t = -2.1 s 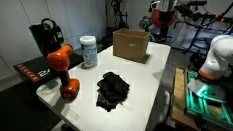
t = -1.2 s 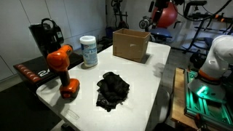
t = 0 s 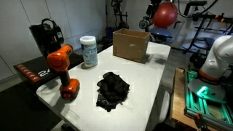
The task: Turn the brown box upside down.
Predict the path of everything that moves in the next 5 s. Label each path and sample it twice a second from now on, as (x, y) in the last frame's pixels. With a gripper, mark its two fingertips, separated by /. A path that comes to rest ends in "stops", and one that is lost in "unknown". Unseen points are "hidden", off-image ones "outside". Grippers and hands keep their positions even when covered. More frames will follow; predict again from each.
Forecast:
brown cardboard box: (131, 45) (131, 45) (131, 45) (131, 45) (131, 44) (132, 44) (133, 41) (135, 38) stops
gripper: (151, 18)/(147, 20) (147, 24)/(144, 25) (144, 29)/(141, 30) (142, 32)/(139, 34) (141, 35)/(139, 36) (140, 33)/(139, 33) (141, 27)/(141, 27) (140, 24)/(140, 24) (141, 21)/(141, 21) (140, 21)/(140, 22) (139, 24)/(139, 25)

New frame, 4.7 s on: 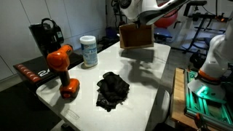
brown cardboard box: (137, 36) (136, 37) (134, 39) (133, 43) (133, 45) stops
gripper: (139, 23)/(140, 23) (139, 26)/(139, 27) (138, 28)/(139, 29) (136, 30)/(136, 37) (133, 31)/(134, 41) (133, 27)/(133, 37) (133, 27)/(133, 37) (127, 25)/(126, 35) (128, 26)/(126, 34) (127, 28)/(124, 34) (128, 33)/(123, 37)

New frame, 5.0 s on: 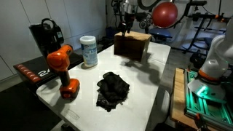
gripper: (128, 33)/(123, 37) (128, 38)/(124, 41) (127, 41)/(123, 44) (124, 42)/(120, 45) (122, 45)/(117, 49) (118, 47)/(113, 53) (116, 46)/(111, 52) (121, 32)/(116, 37) (126, 30)/(122, 35) (130, 32)/(127, 38) (131, 31)/(128, 36)

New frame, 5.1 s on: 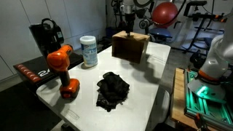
brown cardboard box: (130, 47) (130, 47) (128, 48) (128, 48) (127, 49) (127, 49) (127, 49) (126, 48) (125, 48) (123, 47) (120, 48)
gripper: (131, 31)/(129, 37) (132, 34)/(129, 39) (130, 37)/(128, 43) (129, 37)/(126, 44) (128, 38)/(125, 45) (127, 38)/(124, 46) (126, 38)/(123, 47) (125, 38)/(122, 47) (123, 38)/(121, 49) (121, 40)/(119, 51) (118, 43)/(115, 54)

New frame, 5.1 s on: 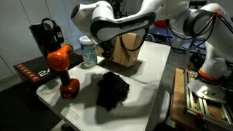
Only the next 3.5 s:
gripper: (115, 47)/(113, 58) (113, 58)/(110, 67) (107, 52)/(102, 61) (104, 39)/(97, 46) (106, 25)/(97, 30) (110, 12)/(102, 17) (122, 4)/(115, 9) outside/(125, 4)

